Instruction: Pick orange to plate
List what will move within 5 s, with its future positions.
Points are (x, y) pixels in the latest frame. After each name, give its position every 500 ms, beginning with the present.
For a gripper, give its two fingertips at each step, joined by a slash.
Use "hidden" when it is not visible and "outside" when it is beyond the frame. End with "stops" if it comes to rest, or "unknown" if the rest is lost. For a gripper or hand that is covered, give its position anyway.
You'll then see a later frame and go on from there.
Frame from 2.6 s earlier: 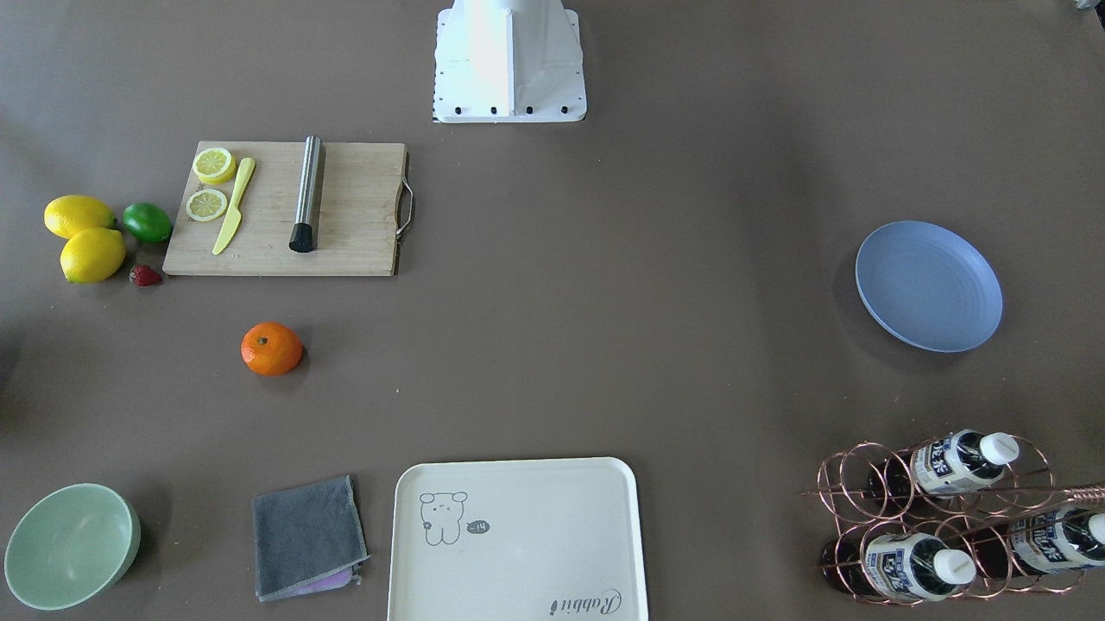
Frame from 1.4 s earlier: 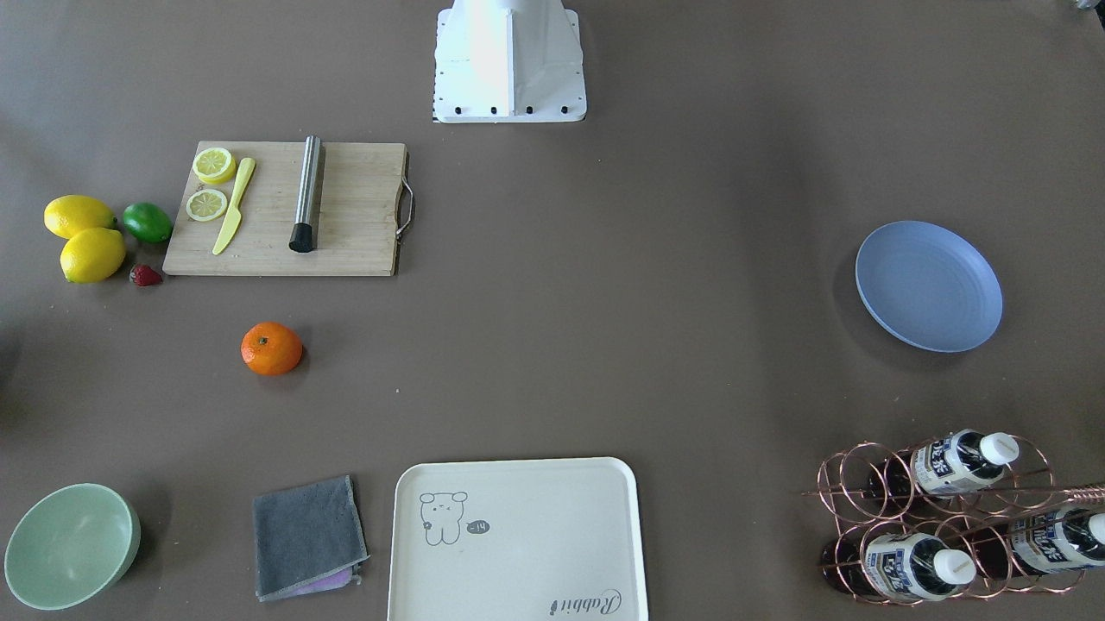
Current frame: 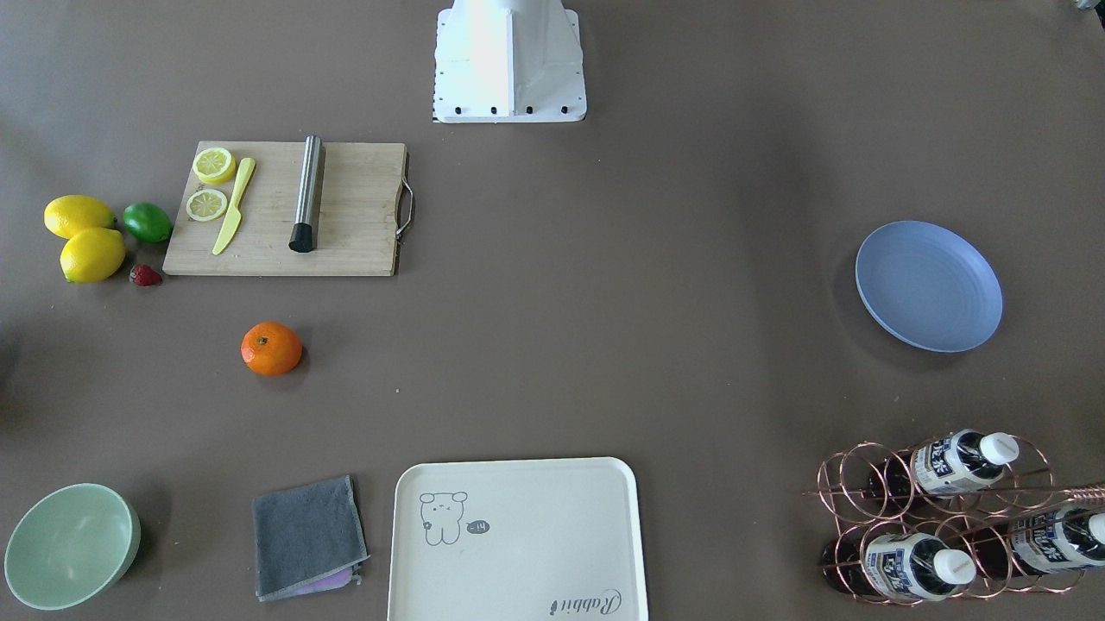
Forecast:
blue plate: (929, 286) (929, 286) (929, 286) (929, 286) (929, 286) (928, 285) (913, 274) (866, 271) (770, 271) (667, 273) (555, 282)
robot's left gripper: outside outside outside/(1090, 244) (1054, 287)/(1001, 272) (1024, 284)/(974, 268) (1002, 280)/(974, 271) (983, 270)/(980, 269) (967, 271)/(965, 270) (879, 260)/(877, 259) (713, 266)/(711, 265) (605, 265)/(603, 265)
robot's right gripper: outside outside outside outside outside outside outside outside outside (108, 305)/(29, 313) (203, 316)/(129, 321)

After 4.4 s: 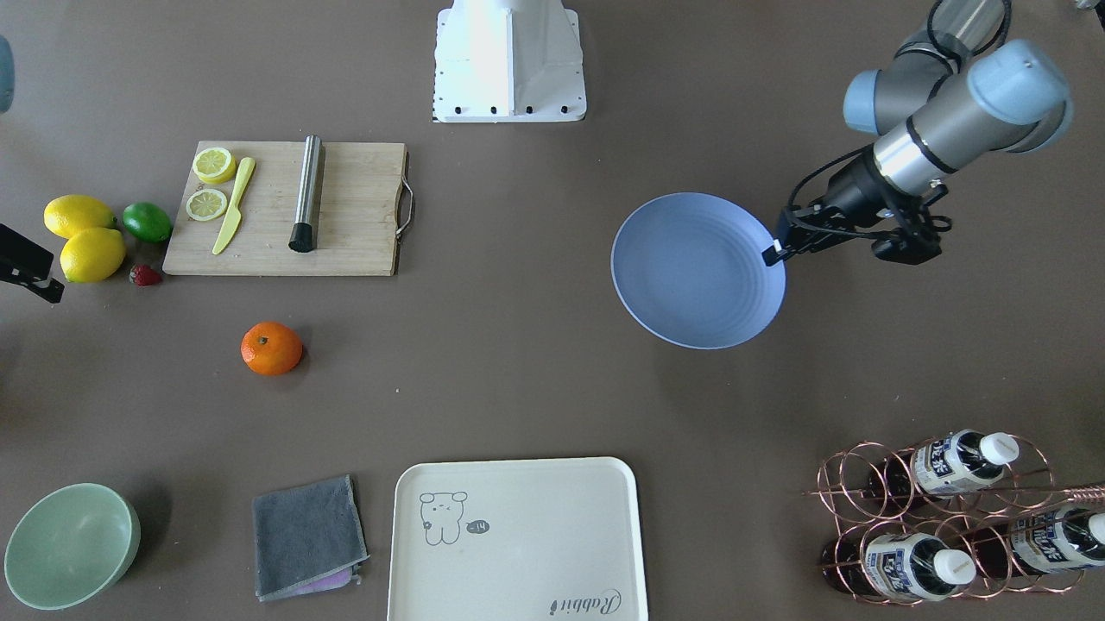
blue plate: (697, 271) (574, 280) (519, 283) (497, 286) stops
orange: (271, 348) (271, 348) (271, 348) (271, 348) (271, 348) (271, 348) (271, 348) (296, 346) (384, 312) (476, 275) (487, 280)
robot's left gripper: (748, 262)/(746, 261) (625, 265)/(623, 265) (575, 267)/(573, 267) (583, 274)/(555, 274) (628, 283)/(575, 284) (646, 293)/(592, 292) (649, 295)/(594, 294) (671, 304)/(614, 301) (793, 340)/(731, 329) (913, 361)/(844, 342) (968, 361)/(896, 346)
robot's right gripper: (75, 301)/outside (188, 313)/(113, 318) (227, 330)/(155, 334) (250, 333)/(179, 336) (276, 333)/(207, 336) (297, 351)/(231, 354) (301, 352)/(240, 354) (324, 348)/(270, 351) (424, 316)/(370, 321) (506, 275)/(456, 281) (528, 283)/(480, 287)

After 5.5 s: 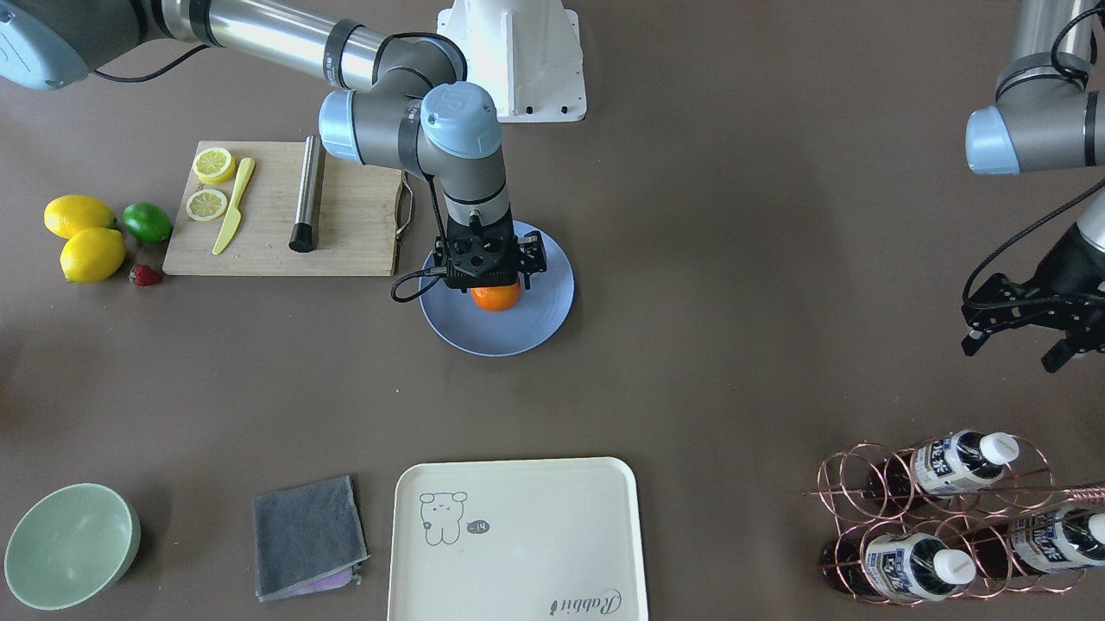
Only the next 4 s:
robot's left gripper: (1056, 362)/(979, 347) outside outside outside outside outside outside stops
robot's right gripper: (530, 289)/(473, 292) (534, 245)/(465, 248) (385, 242)/(304, 242) (84, 255)/outside outside outside outside stops

